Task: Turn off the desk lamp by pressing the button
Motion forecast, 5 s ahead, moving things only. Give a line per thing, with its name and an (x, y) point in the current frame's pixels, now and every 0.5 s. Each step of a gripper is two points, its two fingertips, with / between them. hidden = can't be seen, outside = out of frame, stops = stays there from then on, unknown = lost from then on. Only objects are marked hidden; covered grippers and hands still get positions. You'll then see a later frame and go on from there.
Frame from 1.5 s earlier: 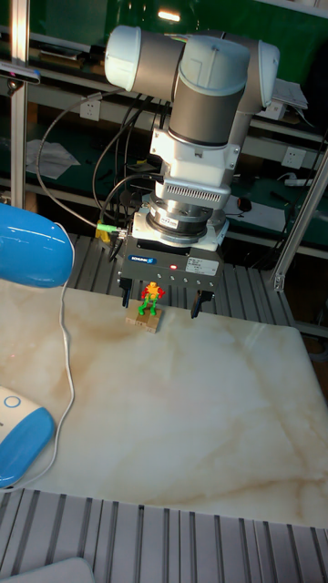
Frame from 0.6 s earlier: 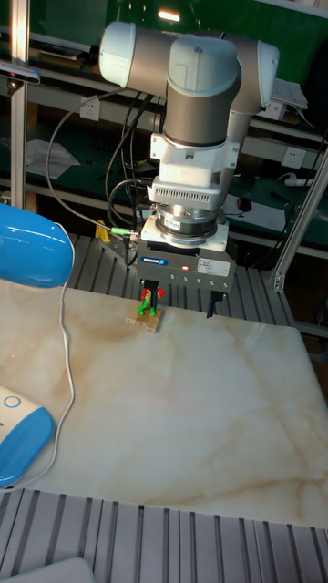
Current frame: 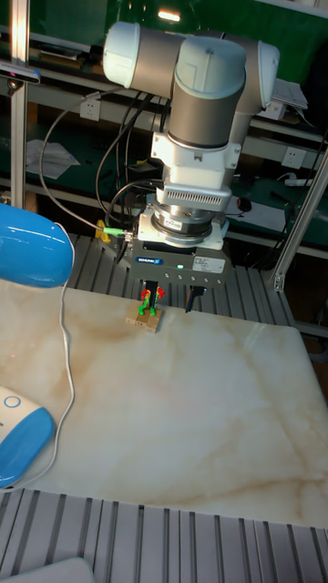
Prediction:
black two-finger parallel gripper: (152, 307)/(188, 312) (157, 309)/(178, 312) (161, 311)/(168, 312) (155, 310)/(171, 312) (144, 309)/(177, 312) (137, 308)/(179, 312) (141, 312)/(178, 317) (145, 316)/(177, 322) (145, 319)/(175, 325) (133, 318)/(164, 324) (114, 318)/(152, 323)

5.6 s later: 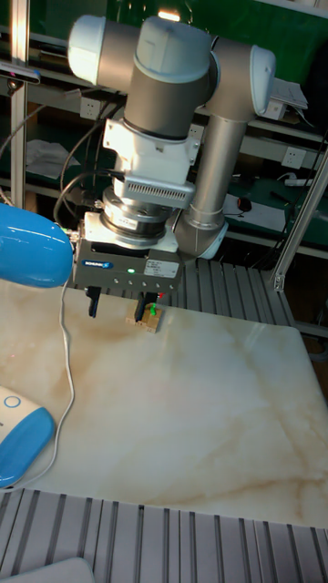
black two-finger parallel gripper: (92, 317)/(138, 321) (87, 317)/(133, 321) (82, 318)/(129, 320) (77, 318)/(125, 320) (73, 317)/(120, 320) (67, 315)/(115, 321) (61, 313)/(108, 322) (51, 311)/(99, 318) (39, 312)/(88, 318) (27, 313)/(76, 318) (14, 314)/(65, 319)

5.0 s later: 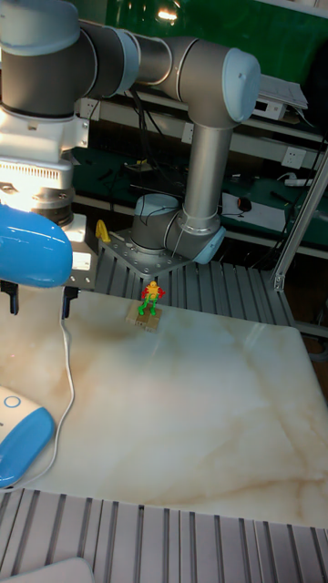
black two-finger parallel gripper: (14, 314)/(65, 319) (15, 314)/(65, 318) (15, 314)/(65, 317) (15, 314)/(65, 316) (14, 314)/(64, 316) (13, 314)/(63, 317) (7, 329)/(57, 332) (8, 343)/(58, 344) (11, 356)/(60, 356) (12, 364)/(60, 363) (13, 372)/(61, 371)

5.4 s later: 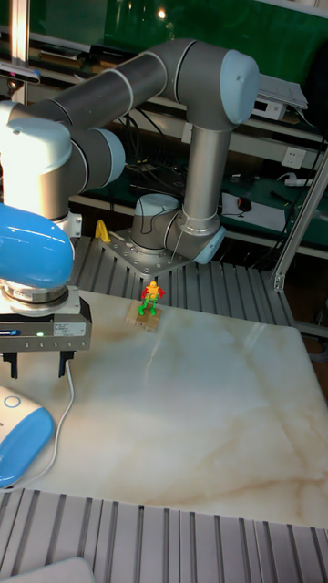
black two-finger parallel gripper: (14, 378)/(61, 377) (13, 379)/(60, 378) (13, 375)/(59, 374) (13, 371)/(59, 370) (14, 370)/(59, 369) (14, 375)/(59, 375) (14, 384)/(59, 384) (14, 393)/(59, 393) (14, 398)/(59, 397) stops

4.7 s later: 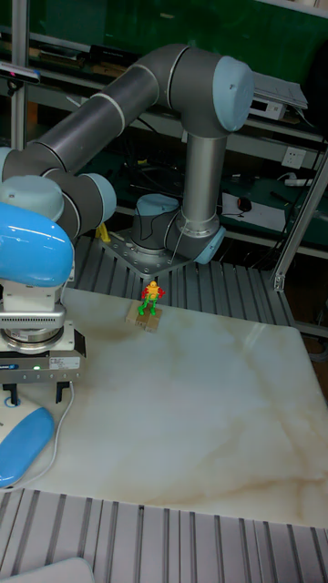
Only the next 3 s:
black two-finger parallel gripper: (15, 405)/(58, 403) (15, 398)/(60, 396) (16, 390)/(61, 390) (36, 381)/(80, 385) (56, 377)/(98, 385) (60, 377)/(102, 386) (60, 378)/(102, 387)

